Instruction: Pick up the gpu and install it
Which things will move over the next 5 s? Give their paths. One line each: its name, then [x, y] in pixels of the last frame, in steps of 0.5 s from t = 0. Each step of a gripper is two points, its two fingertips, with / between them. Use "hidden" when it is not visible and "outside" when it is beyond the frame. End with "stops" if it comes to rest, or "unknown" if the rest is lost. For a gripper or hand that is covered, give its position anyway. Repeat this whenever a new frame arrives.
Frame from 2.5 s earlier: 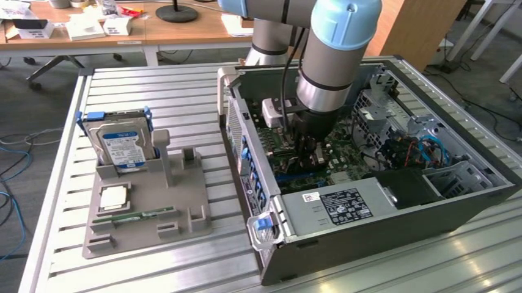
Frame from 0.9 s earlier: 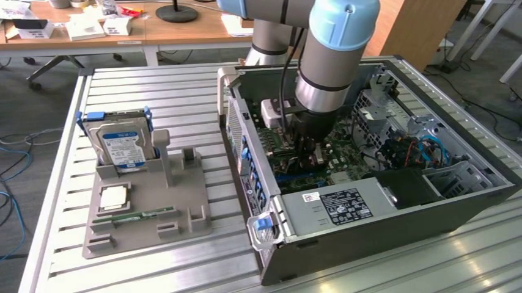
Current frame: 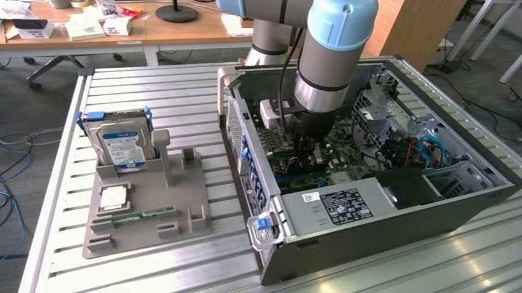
gripper: [297, 162]/[299, 169] [297, 162]/[299, 169] [296, 161]/[300, 170] [296, 159]/[300, 171] [297, 156]/[301, 168] [298, 152]/[303, 164] [299, 147]/[304, 160] [301, 142]/[306, 154] [303, 136]/[308, 148] stops

